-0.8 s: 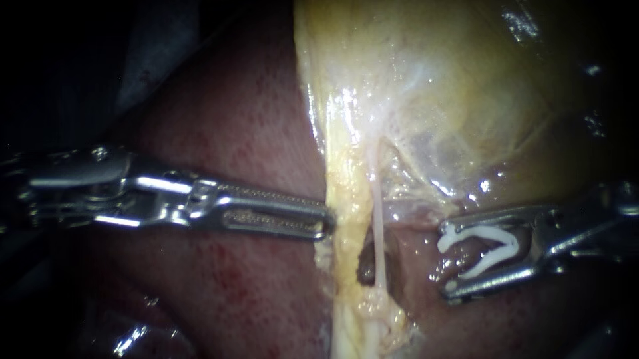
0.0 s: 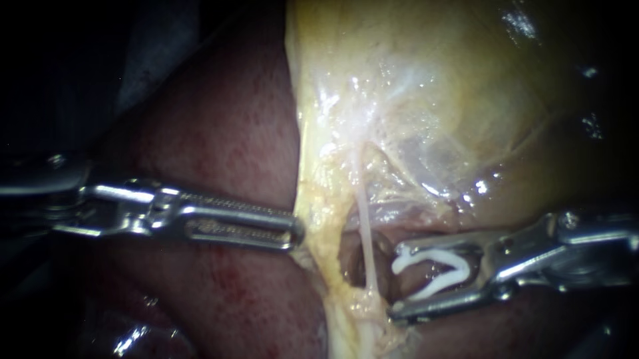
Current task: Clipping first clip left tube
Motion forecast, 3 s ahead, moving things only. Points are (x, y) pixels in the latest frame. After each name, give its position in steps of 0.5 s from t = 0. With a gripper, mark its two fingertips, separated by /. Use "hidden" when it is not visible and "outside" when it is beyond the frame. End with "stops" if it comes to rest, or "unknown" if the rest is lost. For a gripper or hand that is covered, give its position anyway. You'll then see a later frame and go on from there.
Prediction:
white surgical clip: (433, 272) (379, 280) (365, 285) (348, 295) (330, 304) (319, 307) (318, 303)
thick yellowish duct: (326, 248) (316, 250) stops
left gripper: (303, 224)/(302, 238) (293, 239)/(291, 253) stops
right gripper: (395, 249)/(390, 314) (347, 258)/(332, 322) (336, 263)/(323, 326) (318, 275)/(306, 332) (300, 286)/(290, 338) (288, 295)/(283, 331) (287, 297)/(287, 314)

